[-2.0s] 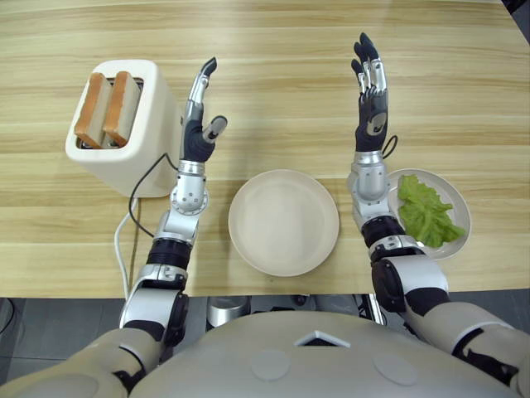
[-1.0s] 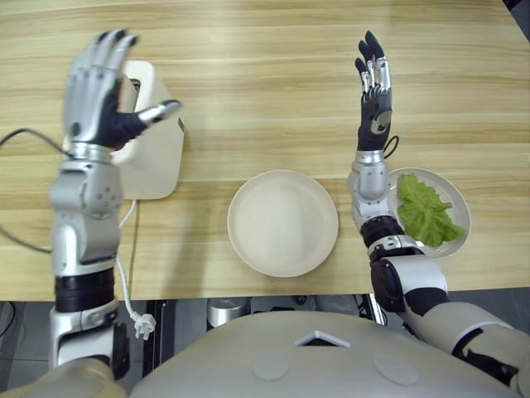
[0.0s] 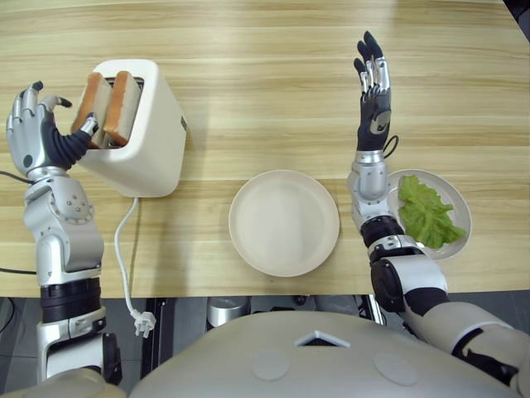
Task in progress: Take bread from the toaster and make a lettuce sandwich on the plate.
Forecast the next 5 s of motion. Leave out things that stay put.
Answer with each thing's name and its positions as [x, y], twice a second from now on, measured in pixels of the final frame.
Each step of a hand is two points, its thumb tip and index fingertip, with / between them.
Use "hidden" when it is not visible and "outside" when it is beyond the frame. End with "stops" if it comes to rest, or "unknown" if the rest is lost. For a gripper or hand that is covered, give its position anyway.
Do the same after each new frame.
bread slice: [96, 115] [88, 105] [80, 95] [118, 67] [194, 69] [283, 209] [280, 224] [282, 227] stops
bread slice: [123, 113] [123, 113] [123, 113] [130, 110] [137, 109] [125, 118] [121, 124] [122, 124] [122, 124] [119, 122] [124, 117]
green lettuce leaf: [427, 214] [427, 214] [427, 214] [429, 217] [431, 219] [427, 212] [426, 208] [436, 200] [433, 185] [411, 167] [335, 141]
small glossy grey plate: [423, 215] [423, 215] [423, 215] [426, 218] [428, 221] [421, 213] [421, 210] [434, 202] [435, 199] [433, 197] [436, 201]
left robot hand: [93, 118]/[70, 104] [79, 103]/[58, 92] [65, 87]/[46, 79] [91, 48]/[68, 48] [160, 38]/[138, 45] [271, 182]/[272, 175] [271, 202]/[269, 191] [278, 204]/[274, 178] [274, 194]/[268, 163] [265, 176]/[254, 140] [244, 119]/[219, 43]
right robot hand: [383, 116]/[367, 33] [384, 116]/[368, 33] [385, 117]/[370, 32] [416, 132]/[415, 36] [458, 163]/[476, 64] [452, 214]/[473, 161] [418, 233]/[426, 189] [426, 218]/[427, 198] [424, 191]/[423, 180] [405, 166]/[402, 154] [340, 149]/[335, 135]

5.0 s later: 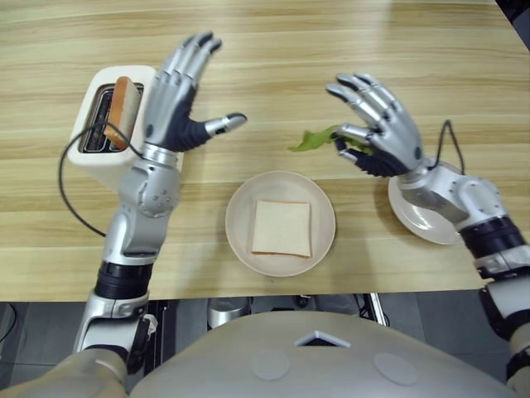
green lettuce leaf: [335, 141] [286, 160] [275, 192] [275, 195] [276, 197] [272, 206] [267, 216] [268, 218] [257, 209] stops
left robot hand: [244, 119]/[219, 43] [146, 40]/[65, 0] [111, 60]/[38, 0] [119, 66]/[52, 7] [127, 72]/[66, 13] [126, 73]/[66, 15] [128, 75]/[70, 19] [130, 78]/[74, 22] [128, 80]/[70, 24] [113, 83]/[52, 32] [117, 84]/[57, 33]
right robot hand: [340, 149]/[335, 135] [289, 167]/[282, 154] [270, 197]/[261, 187] [266, 198]/[257, 189] [262, 199]/[253, 191] [272, 220]/[264, 214] [272, 235]/[264, 229] [279, 252]/[261, 225] [301, 262]/[266, 206] [299, 240]/[268, 175] [275, 236]/[252, 182]

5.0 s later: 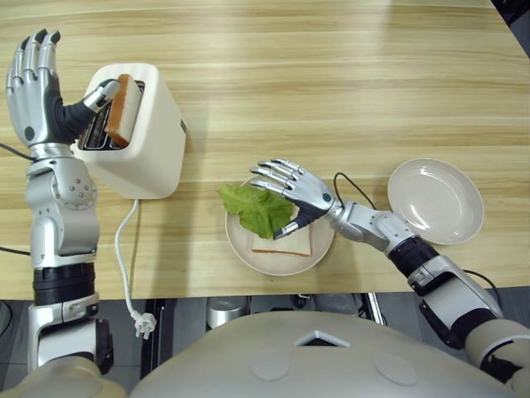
green lettuce leaf: [258, 209] [258, 209] [259, 208] [260, 207] [262, 205] [263, 205] [265, 205] [265, 205] [266, 204] [267, 204] [271, 207]
left robot hand: [117, 84]/[57, 33] [123, 84]/[65, 34] [125, 85]/[69, 36] [126, 86]/[70, 37] [126, 87]/[71, 39] [127, 88]/[73, 40] [129, 88]/[75, 42] [129, 89]/[77, 44] stops
right robot hand: [275, 236]/[252, 182] [274, 227]/[261, 195] [275, 221]/[266, 199] [277, 218]/[269, 199] [279, 215]/[271, 198] [284, 209]/[277, 193] [289, 202]/[283, 187] [291, 200]/[286, 187] [291, 201]/[287, 190] [291, 202]/[287, 193] [295, 206]/[291, 198]

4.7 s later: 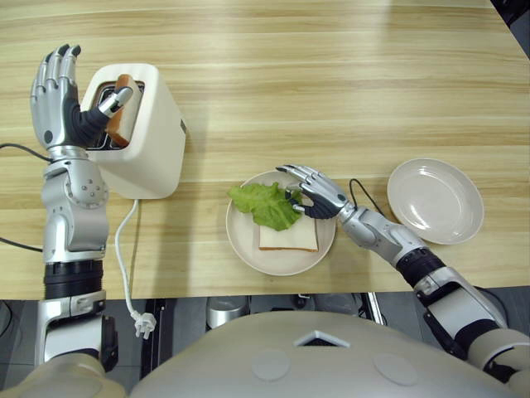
bread slice: [124, 116] [124, 116] [124, 116] [124, 116] [125, 115] [126, 114] [122, 109] [125, 74] [173, 68] [255, 156] [288, 202]
green lettuce leaf: [267, 204] [274, 210] [280, 215] [287, 221] stops
left robot hand: [129, 91]/[78, 48] [129, 91]/[78, 48] [129, 91]/[78, 48] [129, 90]/[79, 47] [139, 106]/[92, 69] [148, 121]/[105, 90] [128, 117]/[102, 100] [111, 67]/[87, 66] [143, 47]/[119, 60] [237, 135]/[228, 130] [277, 181]/[273, 169]
right robot hand: [291, 202]/[287, 194] [298, 208]/[294, 200] [305, 214]/[301, 206] [311, 221]/[307, 211] [311, 208]/[306, 176] [311, 196]/[304, 141] [308, 194]/[302, 136] [319, 182]/[315, 123] [348, 155]/[350, 90] [375, 137]/[378, 70] [380, 134]/[383, 67]

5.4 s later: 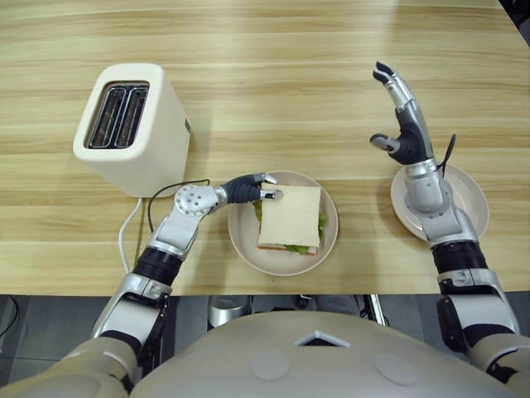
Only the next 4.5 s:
bread slice: [287, 226] [287, 225] [287, 224] [287, 225] [286, 225] [289, 218] [288, 216] [288, 201] [301, 163] [301, 143]
bread slice: [290, 216] [291, 218] [293, 218] [294, 219] [292, 218] [296, 210] [295, 209] [294, 196] [308, 155] [306, 133]
green lettuce leaf: [289, 221] [289, 221] [290, 221] [292, 221] [291, 220] [294, 213] [293, 212] [292, 198] [304, 157] [303, 136]
large beige plate: [283, 223] [282, 222] [282, 222] [284, 222] [283, 221] [287, 216] [285, 214] [284, 200] [299, 157] [297, 137]
small glossy grey plate: [440, 205] [440, 205] [440, 206] [440, 207] [439, 207] [445, 213] [446, 214] [440, 209] [433, 203] [440, 210]
left robot hand: [280, 195]/[276, 183] [283, 198]/[279, 185] [284, 188]/[283, 174] [286, 172]/[289, 155] [274, 139]/[270, 107] [248, 174]/[255, 170] [230, 260]/[241, 254] [230, 250]/[237, 246] [249, 194]/[253, 188] [258, 180]/[261, 174]
right robot hand: [373, 139]/[374, 74] [338, 234]/[304, 173] [316, 280]/[268, 230] [302, 277]/[261, 235] [300, 262]/[267, 230] [325, 218]/[311, 218] [344, 276]/[336, 273] [328, 260]/[320, 255] [319, 220]/[313, 216] [315, 196]/[308, 192]

